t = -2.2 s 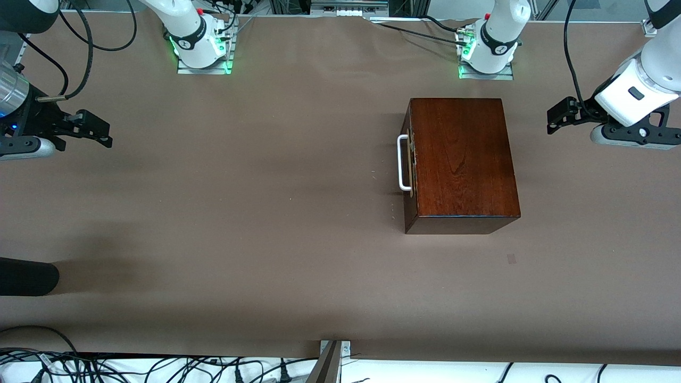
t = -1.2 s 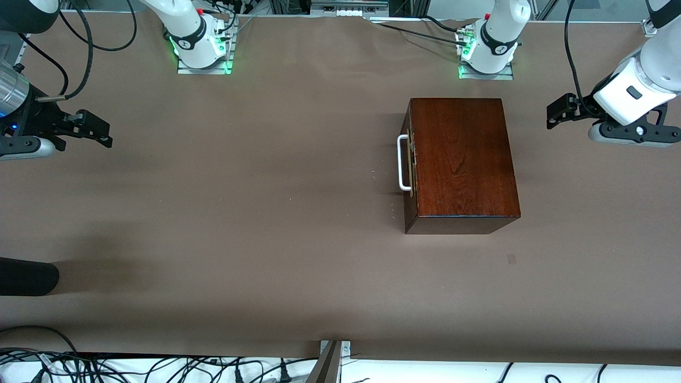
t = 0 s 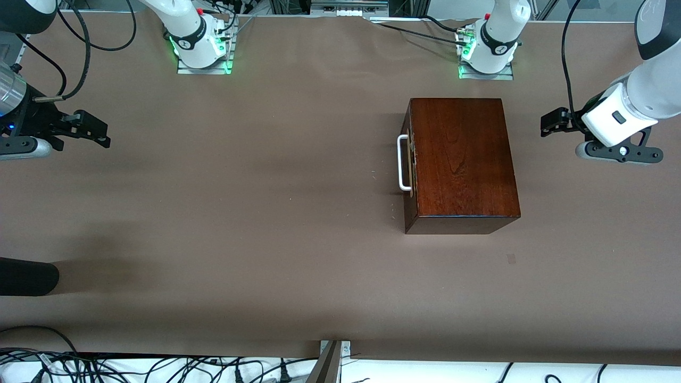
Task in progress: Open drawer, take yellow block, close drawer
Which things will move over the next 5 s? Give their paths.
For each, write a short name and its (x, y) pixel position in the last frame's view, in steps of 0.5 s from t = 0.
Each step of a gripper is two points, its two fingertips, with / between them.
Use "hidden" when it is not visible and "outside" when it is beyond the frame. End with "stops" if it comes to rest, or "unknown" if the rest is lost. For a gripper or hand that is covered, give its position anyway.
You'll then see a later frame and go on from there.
wooden drawer with white handle: (454, 164) (454, 164) (454, 164) (454, 164) (454, 164) (454, 164) (454, 164) (454, 164) (451, 164) (440, 164) (430, 164)
robot's left gripper: (544, 131)/(584, 136) (543, 131)/(583, 136) (512, 125)/(554, 132) (426, 138)/(464, 142) (387, 158)/(420, 161) (374, 154)/(405, 155) (372, 158)/(402, 159) (371, 164)/(400, 164) (369, 166)/(398, 166) (354, 167)/(384, 166) (344, 168)/(373, 166)

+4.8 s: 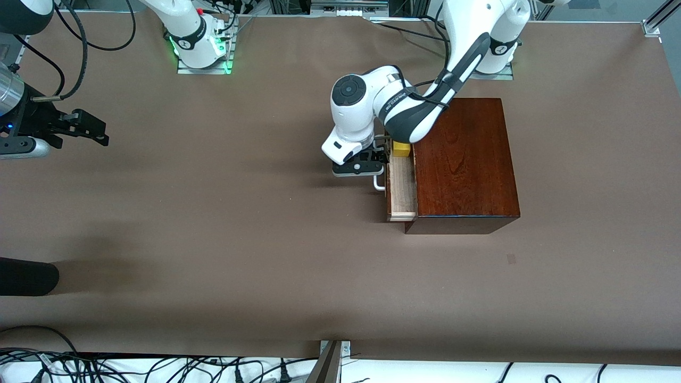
robot's left gripper: (346, 167)/(375, 166) (337, 169)/(366, 168) (345, 165)/(376, 160) (392, 154)/(430, 154) (471, 164)/(513, 175) (555, 172)/(597, 187) (556, 154)/(597, 165) (557, 145)/(598, 155) (555, 150)/(596, 160) stops
robot's right gripper: (63, 144)/(105, 142) (62, 144)/(105, 142) (62, 144)/(105, 142) (62, 144)/(105, 142) (87, 146)/(129, 141) (174, 147)/(210, 129) (313, 129)/(333, 100) (379, 121)/(387, 94) (387, 143)/(388, 118) (390, 150)/(389, 126) (390, 155)/(390, 131)

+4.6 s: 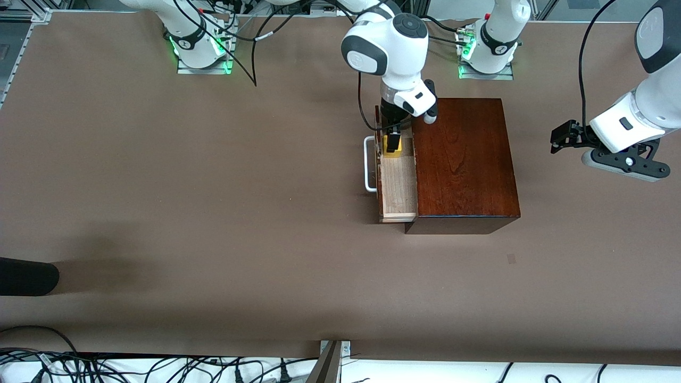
yellow block: (393, 146) (393, 146) (393, 146) (388, 146) (364, 145) (331, 148) (243, 178) (164, 203) (175, 195) (188, 192) (191, 189)
robot's left gripper: (554, 149)/(595, 160) (554, 149)/(594, 160) (554, 149)/(594, 160) (552, 149)/(592, 160) (551, 149)/(592, 160) (529, 145)/(569, 159) (462, 125)/(496, 148) (380, 82)/(404, 112) (342, 119)/(352, 149) (352, 140)/(353, 168) (367, 140)/(362, 169)
robot's right gripper: (390, 151)/(390, 127) (390, 155)/(390, 131) (391, 158)/(391, 135) (391, 155)/(391, 141) (396, 139)/(399, 122) (309, 169)/(322, 150) (195, 208)/(215, 193) (150, 205)/(169, 196) (165, 194)/(182, 191) (181, 191)/(197, 190) (183, 189)/(198, 188)

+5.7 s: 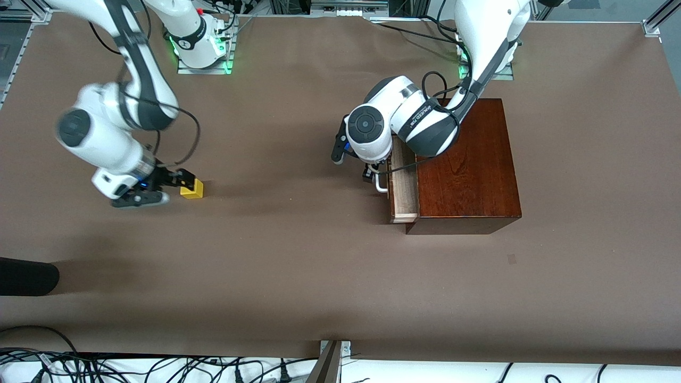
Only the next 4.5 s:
wooden drawer with white handle: (433, 164) (449, 164) stops
robot's left gripper: (382, 145)/(373, 174) (405, 147)/(398, 176) (401, 145)/(398, 175) (397, 134)/(417, 161) (426, 140)/(458, 160) (529, 159)/(571, 168) (565, 145)/(609, 148) (558, 127)/(601, 131) (558, 130)/(600, 133) (558, 144)/(601, 147)
robot's right gripper: (162, 192)/(192, 189) (112, 160)/(148, 156) (82, 146)/(122, 141) (75, 141)/(117, 136) stops

